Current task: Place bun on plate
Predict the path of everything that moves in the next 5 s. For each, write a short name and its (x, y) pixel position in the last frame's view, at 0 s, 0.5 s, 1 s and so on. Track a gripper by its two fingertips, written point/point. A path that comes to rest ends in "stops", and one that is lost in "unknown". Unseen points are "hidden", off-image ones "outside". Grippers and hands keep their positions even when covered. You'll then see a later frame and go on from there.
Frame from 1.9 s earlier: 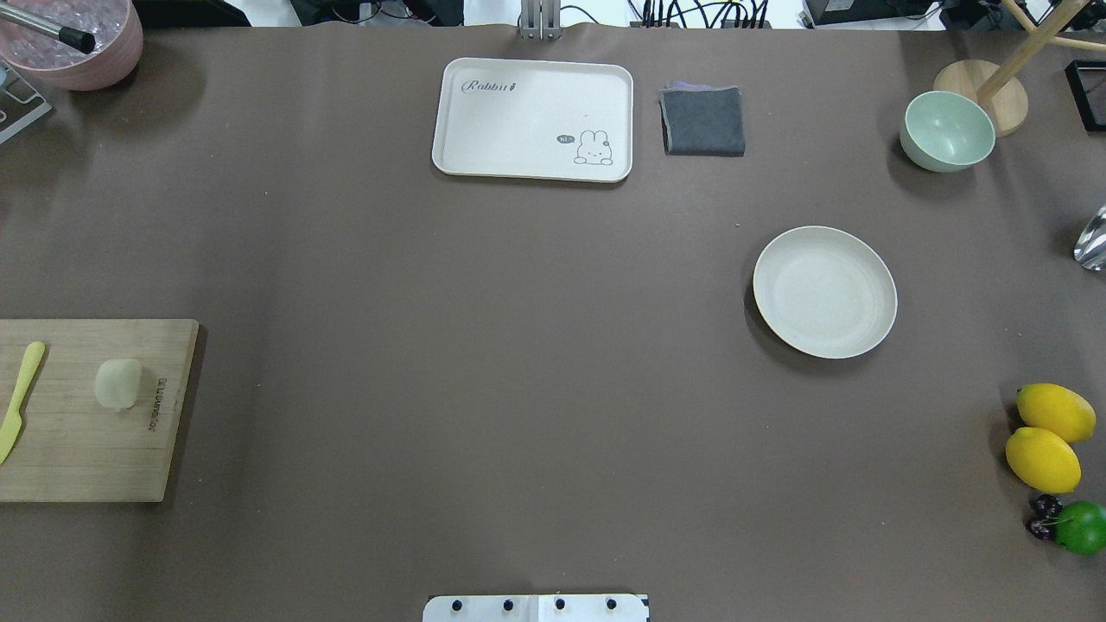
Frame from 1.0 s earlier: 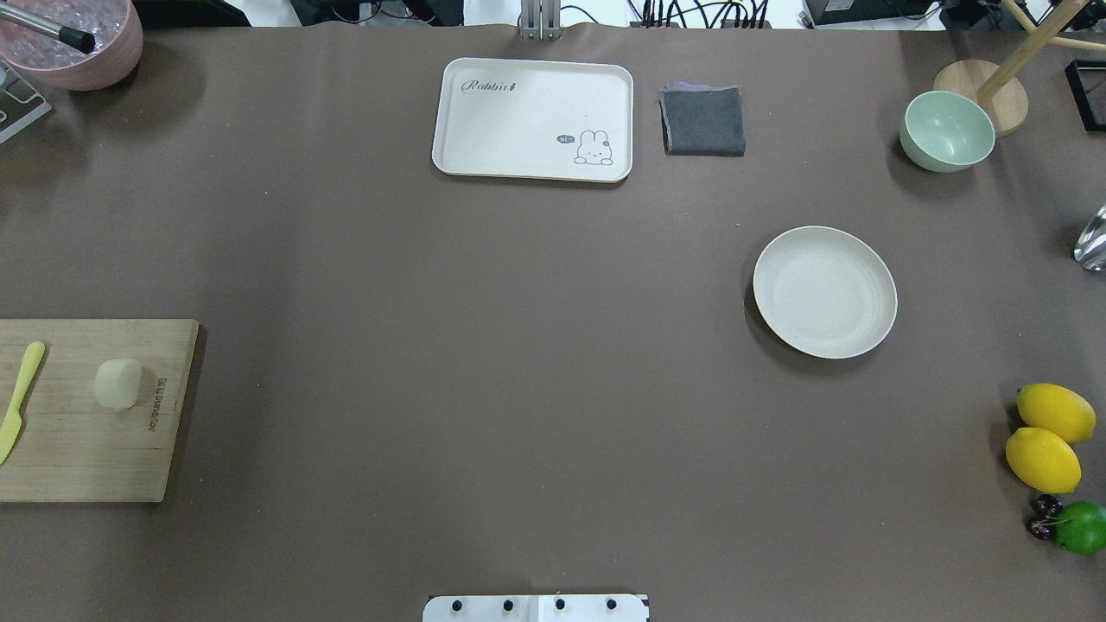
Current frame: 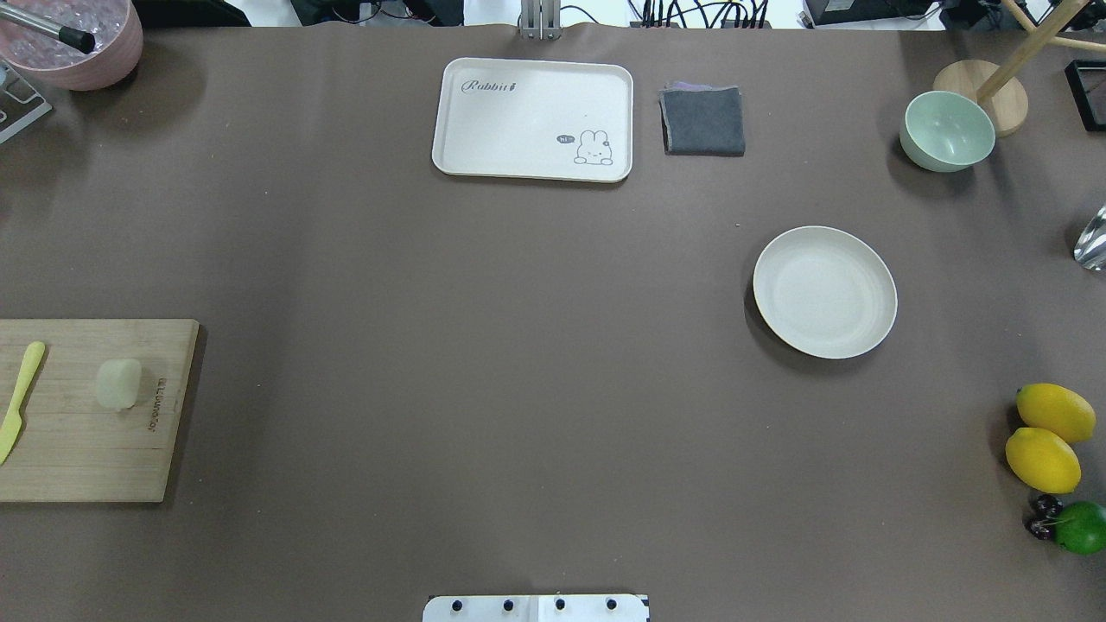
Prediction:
round white plate: (824, 292) (824, 292) (824, 292) (818, 299) (810, 307) (796, 311) (724, 314) (609, 341) (520, 380) (495, 390) (487, 392)
robot's right gripper: outside (967, 301)/(1028, 306) (881, 312)/(934, 324) (851, 315)/(887, 328) (857, 321)/(887, 332) (863, 325)/(866, 326) (816, 321)/(818, 322) (667, 356)/(670, 357) (586, 395)/(589, 396) (559, 398)/(568, 401) (536, 380)/(595, 399)

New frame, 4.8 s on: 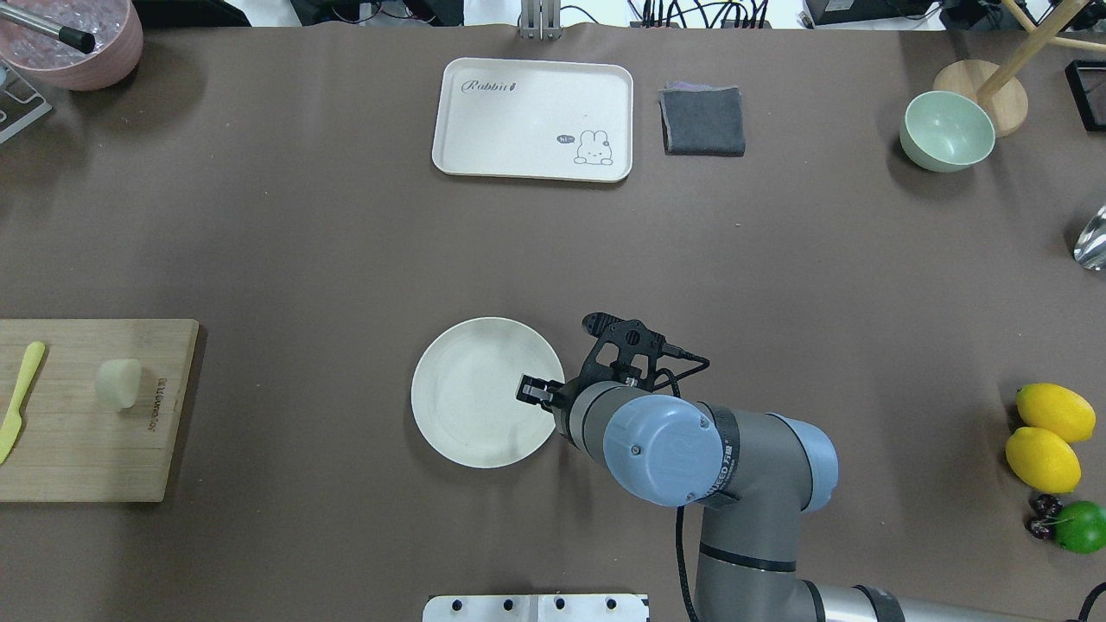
pale steamed bun: (117, 384) (117, 384) (117, 384) (117, 384) (117, 384) (117, 384) (136, 377) (212, 367) (341, 362) (448, 361) (481, 377)
robot's left gripper: outside outside outside/(31, 315) (70, 350)/(129, 353) (80, 365)/(136, 371) (100, 369)/(136, 374) (127, 367)/(145, 369) (207, 342)/(216, 343) (350, 314)/(360, 313) (462, 354)/(472, 353) (482, 371)/(496, 369)
robot's right gripper: (537, 388)/(577, 401) (571, 349)/(641, 369) (699, 288)/(773, 302) (842, 259)/(918, 266) (931, 259)/(1009, 259) (941, 260)/(1019, 260) (955, 261)/(1033, 260) (1047, 272)/outside outside outside outside

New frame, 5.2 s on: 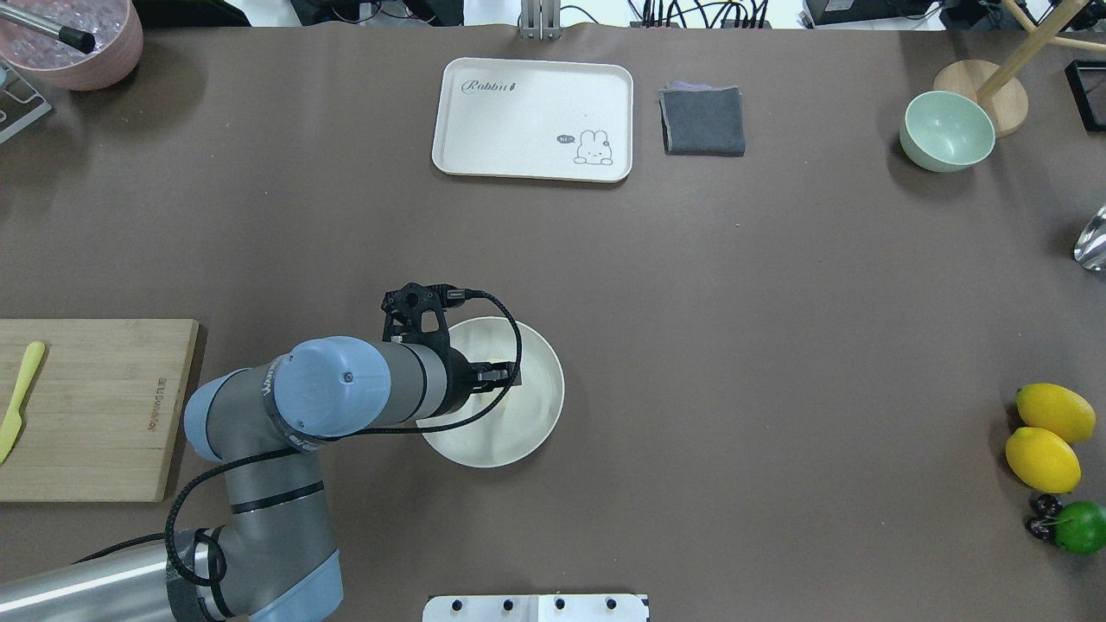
robot's left gripper: (475, 378)/(509, 375) (452, 368)/(515, 363) (297, 280)/(370, 285) outside/(67, 182) outside outside outside outside stops

